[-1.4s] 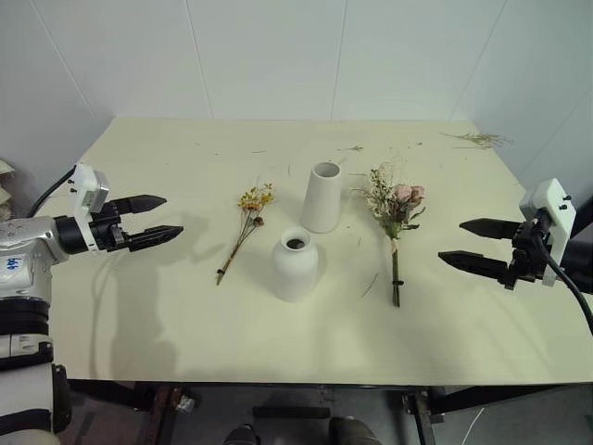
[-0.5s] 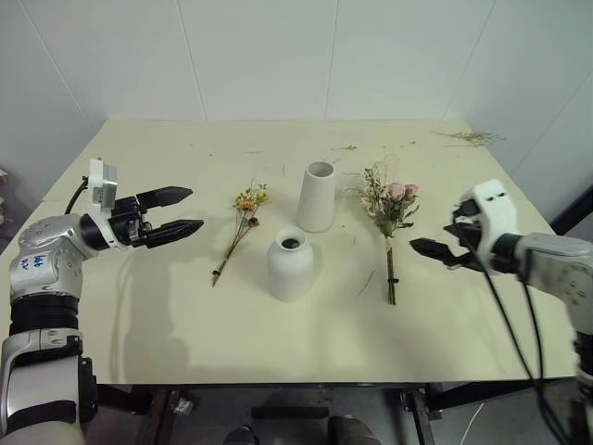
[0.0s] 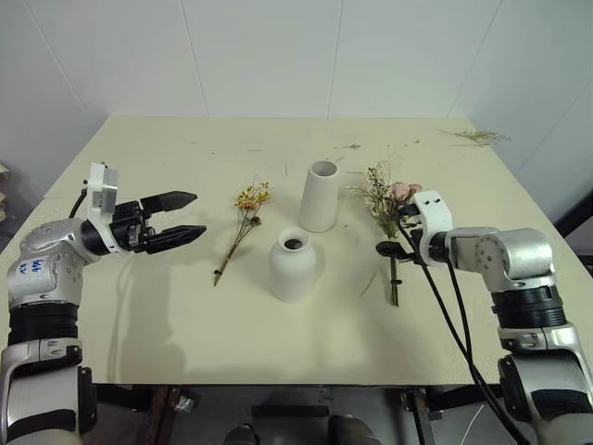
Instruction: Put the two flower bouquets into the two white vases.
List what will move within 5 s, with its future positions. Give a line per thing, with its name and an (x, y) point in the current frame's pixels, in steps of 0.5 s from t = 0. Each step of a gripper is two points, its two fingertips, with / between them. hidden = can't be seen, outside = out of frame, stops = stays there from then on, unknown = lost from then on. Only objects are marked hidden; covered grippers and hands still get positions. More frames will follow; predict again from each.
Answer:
pink rose bouquet: (394, 221) (415, 150) (435, 79) (400, 29) (352, 11) (320, 27) (310, 44) (306, 65) (297, 85) (294, 101) (299, 110)
yellow dried flower bouquet: (240, 230) (238, 230) (235, 231) (230, 231) (227, 232) (227, 232) (223, 233) (222, 233) (222, 233) (222, 233) (228, 230)
left gripper: (197, 197)/(207, 228) (196, 192)/(207, 224) (195, 187)/(207, 220) (202, 186)/(213, 218) (208, 189)/(219, 221) (208, 190)/(221, 222) (207, 187)/(221, 220) (204, 189)/(218, 221) (202, 187)/(218, 220) (202, 186)/(218, 219) (210, 183)/(225, 214)
right gripper: (393, 241)/(376, 248) (416, 176)/(403, 181) (439, 111)/(430, 115) (401, 63)/(392, 64) (348, 44)/(337, 42) (316, 64)/(305, 62) (310, 84)/(298, 82) (306, 105)/(294, 104) (312, 104)/(282, 107) (316, 86)/(275, 98) (352, 106)/(311, 127)

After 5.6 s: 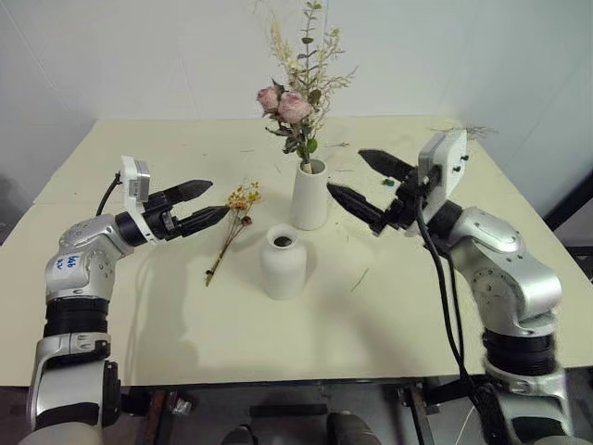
pink rose bouquet: (302, 113) (317, 113) stops
yellow dried flower bouquet: (233, 230) (242, 228) (244, 228) (244, 228) (246, 228) (239, 161) (238, 62) (275, 68) (304, 98) (312, 122) (317, 146)
left gripper: (213, 183)/(230, 208) (210, 214)/(234, 226) (232, 234)/(250, 239) (243, 241)/(255, 244) (243, 242)/(250, 245) (235, 186)/(239, 189) (241, 89)/(246, 91) (282, 116)/(286, 120) (303, 160)/(307, 164) (305, 178)/(310, 183) (306, 197)/(310, 202)
right gripper: (358, 151)/(326, 184) (372, 211)/(359, 254) (385, 218)/(376, 262) (391, 216)/(381, 258) (393, 214)/(380, 256) (394, 214)/(381, 255) (395, 211)/(380, 252) (396, 214)/(380, 254) (398, 221)/(381, 261) stops

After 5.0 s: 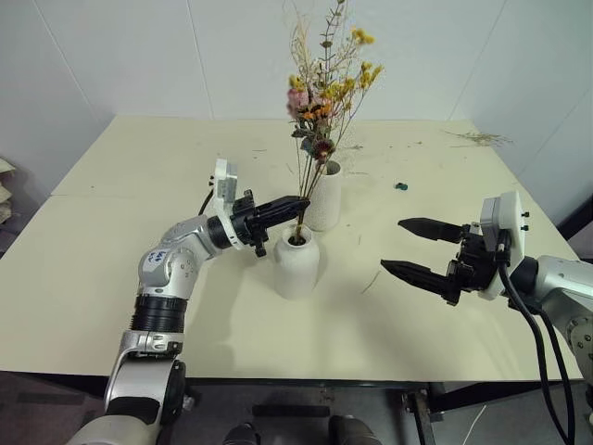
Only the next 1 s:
yellow dried flower bouquet: (317, 146) (312, 179) (307, 206)
left gripper: (306, 197)/(310, 202) (302, 204)/(310, 224) (258, 184)/(264, 217)

